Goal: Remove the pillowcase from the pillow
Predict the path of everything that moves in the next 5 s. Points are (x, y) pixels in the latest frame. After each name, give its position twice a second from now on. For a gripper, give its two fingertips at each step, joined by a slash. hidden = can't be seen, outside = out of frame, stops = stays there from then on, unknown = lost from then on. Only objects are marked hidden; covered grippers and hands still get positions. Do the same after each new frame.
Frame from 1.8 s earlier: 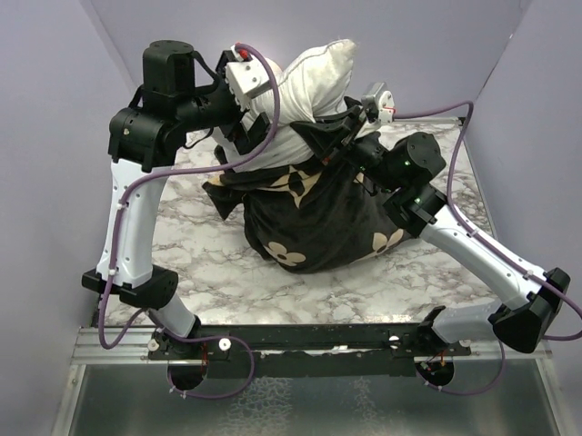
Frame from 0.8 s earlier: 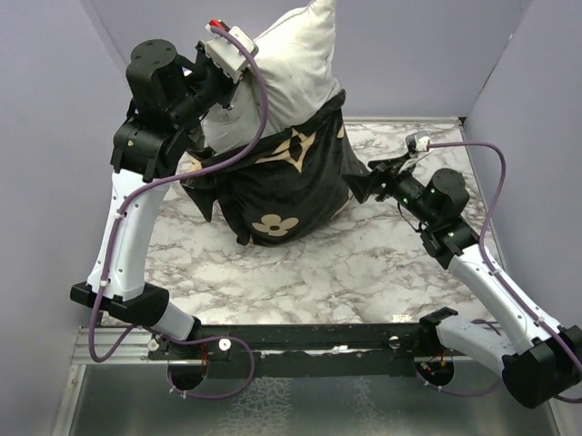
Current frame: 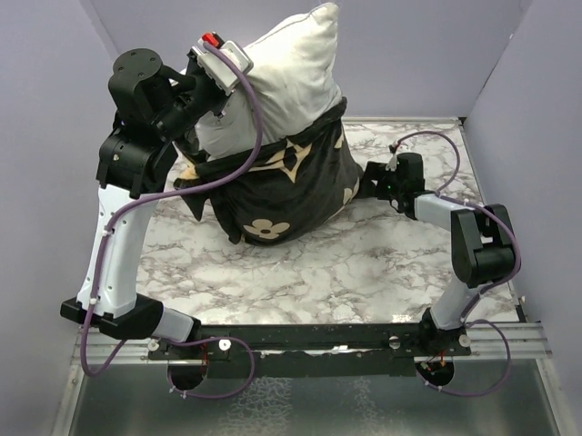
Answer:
white pillow: (271, 129) (262, 129) (250, 114) (247, 98) (249, 109) (248, 110) (245, 105) (243, 102) (240, 97) (262, 78) (284, 69)
black flower-patterned pillowcase: (277, 180) (266, 182) (257, 170) (257, 150) (259, 166) (258, 170) (256, 166) (256, 161) (255, 160) (274, 141) (294, 134)
robot's left gripper: (242, 65)/(243, 66) (239, 62)/(240, 64) (227, 29)/(229, 31) (221, 13)/(222, 14) (221, 21)/(223, 22) (221, 20)/(223, 22) (213, 6)/(215, 8) (210, 3)/(211, 4) outside outside outside
robot's right gripper: (357, 186)/(380, 188) (342, 192)/(359, 191) (325, 208)/(335, 208) (320, 208)/(333, 207) (342, 180)/(360, 177) (330, 208)/(336, 199) (322, 211)/(330, 204) (324, 194)/(339, 180) (329, 200)/(330, 200) (346, 192)/(347, 192) (373, 196)/(374, 197)

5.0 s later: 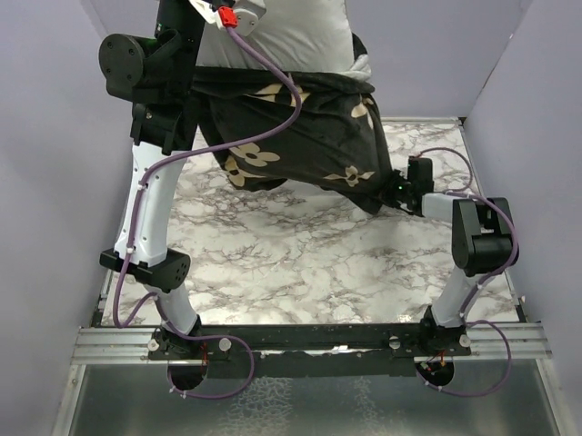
white pillow: (284, 69) (305, 68) (214, 104) (307, 97) (377, 95) (350, 95) (323, 118) (329, 114) (320, 104) (320, 104) (331, 95)
black flower-patterned pillowcase: (294, 134) (323, 136) (202, 184) (297, 174) (368, 171) (341, 159) (305, 195) (314, 186) (307, 174) (309, 173) (317, 161)
robot's left gripper: outside outside outside outside (363, 18)/(364, 20) (360, 17)/(361, 18) outside (337, 7)/(337, 8) outside outside outside/(336, 0)
robot's right gripper: (373, 196)/(373, 196) (411, 195)/(414, 199) (396, 177)/(412, 187) (357, 185)/(375, 187) (354, 179)/(374, 180) (370, 155)/(390, 156) (361, 210)/(382, 209) (352, 233)/(375, 230) (282, 267)/(311, 257) (253, 245)/(284, 242) (256, 216)/(284, 224)

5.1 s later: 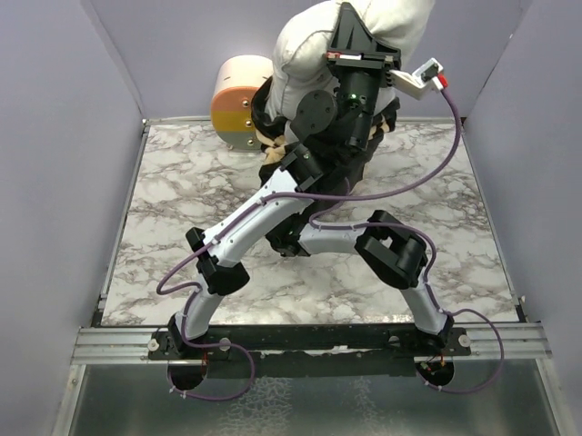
white pillow: (335, 91) (346, 86) (334, 83) (314, 86) (297, 86) (271, 88) (245, 90) (238, 94) stops
black flower-patterned pillowcase: (320, 156) (341, 156) (344, 159) (350, 161) (332, 168) (298, 172) (264, 176) (258, 183) (259, 191) stops
robot's left gripper: (348, 4)/(348, 6) outside outside outside outside outside outside outside outside outside outside
robot's right gripper: (266, 211)/(290, 220) (302, 211)/(304, 212) (318, 235)/(319, 235) (326, 239)/(326, 240) (339, 242)/(339, 243) (324, 235)/(338, 244) (312, 242)/(332, 230) (332, 190)/(355, 185) (318, 207)/(326, 191) (316, 200)/(326, 182) (309, 194)/(317, 179)

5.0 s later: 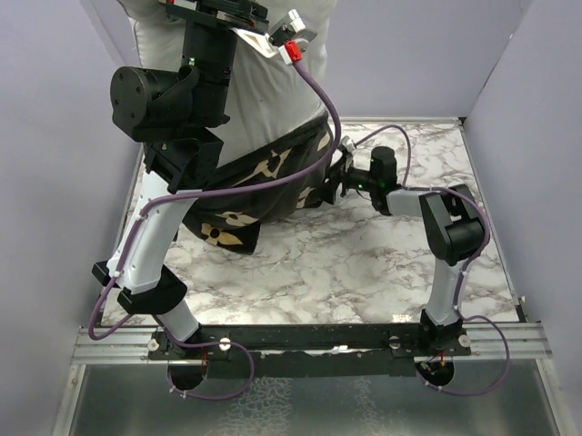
white pillow: (236, 96) (267, 90) (297, 83) (244, 72) (143, 60) (168, 95) (239, 132) (262, 161) (257, 181) (281, 207) (276, 205)
black flower-patterned pillowcase: (257, 189) (281, 186) (305, 183) (311, 185) (314, 191) (315, 192) (317, 192) (319, 192) (332, 192) (364, 189) (366, 189)
robot's left gripper: outside outside outside outside outside outside (215, 26)/(216, 27) (188, 131)/(189, 131) (174, 174)/(175, 174) (172, 181)/(205, 196) (162, 168)/(197, 172)
robot's right gripper: (309, 193)/(318, 177) (311, 195)/(311, 194) (369, 198)/(369, 198) (402, 204)/(403, 205) (421, 211)/(422, 212) (422, 161)/(425, 165) (407, 164)/(425, 178) (404, 164)/(423, 177) (405, 165)/(423, 178) (411, 168)/(436, 185) (416, 184)/(444, 198)

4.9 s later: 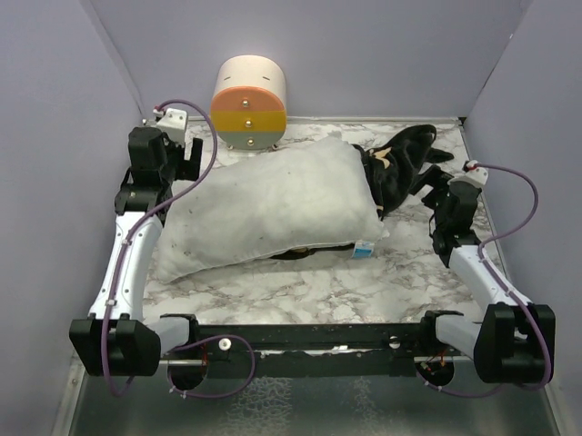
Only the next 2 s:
robot's left gripper: (157, 154)/(194, 161) (172, 203)/(205, 202) (171, 199)/(202, 194) (173, 193)/(204, 188) (173, 193)/(204, 188)
robot's right gripper: (418, 175)/(446, 190) (412, 208)/(440, 220) (399, 202)/(429, 205) (384, 196)/(415, 194) (384, 196)/(415, 194)

